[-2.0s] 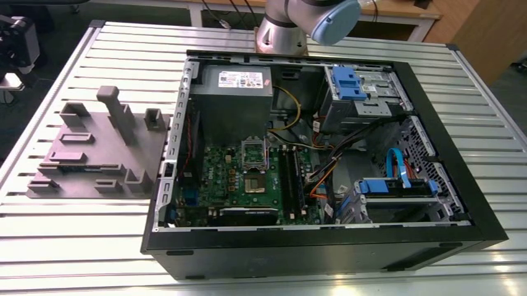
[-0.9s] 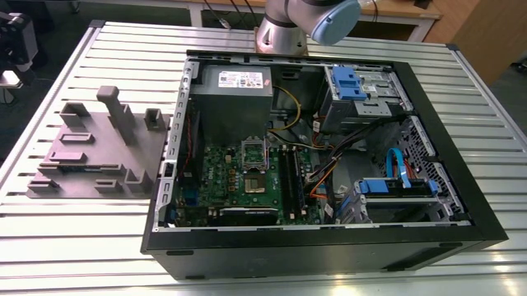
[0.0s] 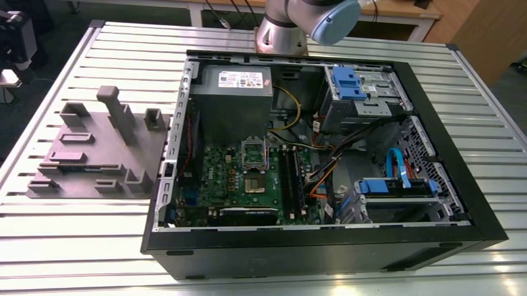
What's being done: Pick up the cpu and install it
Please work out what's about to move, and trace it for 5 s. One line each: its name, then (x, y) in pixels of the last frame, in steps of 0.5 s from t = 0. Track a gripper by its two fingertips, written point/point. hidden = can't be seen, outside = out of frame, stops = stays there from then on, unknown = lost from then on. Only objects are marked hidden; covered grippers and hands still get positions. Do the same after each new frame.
silver square CPU: (6, 78) (5, 77) (4, 76) (3, 75) (2, 74) (1, 74) (1, 73) (0, 70) (0, 68) stops
gripper: (29, 88)/(1, 87) (28, 87)/(1, 86) (28, 86)/outside (27, 85)/outside (26, 84)/outside (26, 83)/outside (25, 83)/outside (23, 80)/outside (21, 78)/outside (19, 76)/outside (17, 74)/outside

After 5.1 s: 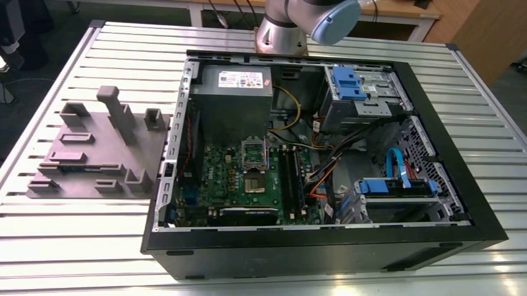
silver square CPU: (0, 64) (0, 63) (0, 61) (0, 60) hidden hidden hidden hidden (0, 54) stops
gripper: (17, 73)/outside (15, 71)/outside (14, 69)/outside (11, 66)/outside (9, 63)/outside (8, 62)/outside (8, 61)/outside (9, 62)/outside (10, 62)/outside (11, 62)/outside (17, 62)/outside

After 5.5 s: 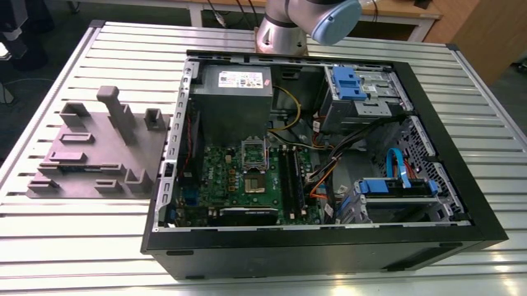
silver square CPU: (0, 52) (0, 52) (1, 52) (3, 52) (6, 52) (8, 52) (9, 52) (10, 52) stops
gripper: (19, 62)/outside (20, 62)/outside (22, 62)/outside (25, 62)/outside (29, 62)/outside (30, 62)/outside (31, 62)/(1, 61) stops

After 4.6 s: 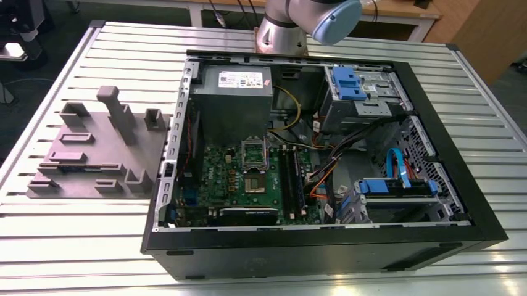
silver square CPU: (12, 52) (14, 52) (15, 52) (16, 52) (17, 52) (20, 52) (24, 53) (27, 53) (30, 53) (35, 54) (42, 54)
gripper: (34, 62)/(4, 61) (35, 62)/(5, 61) (37, 62)/(6, 61) (38, 62)/(8, 61) (39, 62)/(9, 61) (41, 62)/(11, 61) (46, 62)/(16, 61) (49, 63)/(19, 62) (52, 63)/(23, 62) (55, 63)/(26, 62) (63, 64)/(33, 62)

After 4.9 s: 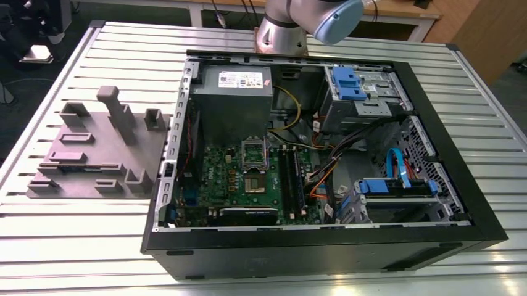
silver square CPU: (38, 54) (54, 56) (71, 58) (91, 60) (110, 62) (129, 64) (147, 66) (164, 67) (181, 68) (196, 69) (208, 70)
gripper: (61, 63)/(31, 62) (75, 65)/(46, 64) (94, 67)/(65, 66) (112, 69)/(83, 68) (129, 70)/(101, 69) (146, 72)/(119, 71) (163, 73)/(136, 72) (179, 74)/(152, 73) (195, 75)/(169, 74) (211, 76)/(185, 75) (225, 76)/(199, 75)

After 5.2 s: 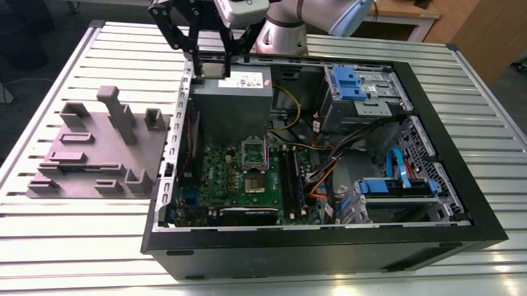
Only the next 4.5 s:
silver square CPU: (212, 71) (219, 71) (226, 72) (232, 72) (238, 74) (243, 75) (248, 77) (253, 79) stops
gripper: (227, 76)/(201, 75) (227, 76)/(202, 75) (230, 76)/(205, 75) (244, 77)/(219, 76) (250, 80)/(224, 79) (256, 84)/(231, 83) (268, 85)/(243, 84) stops

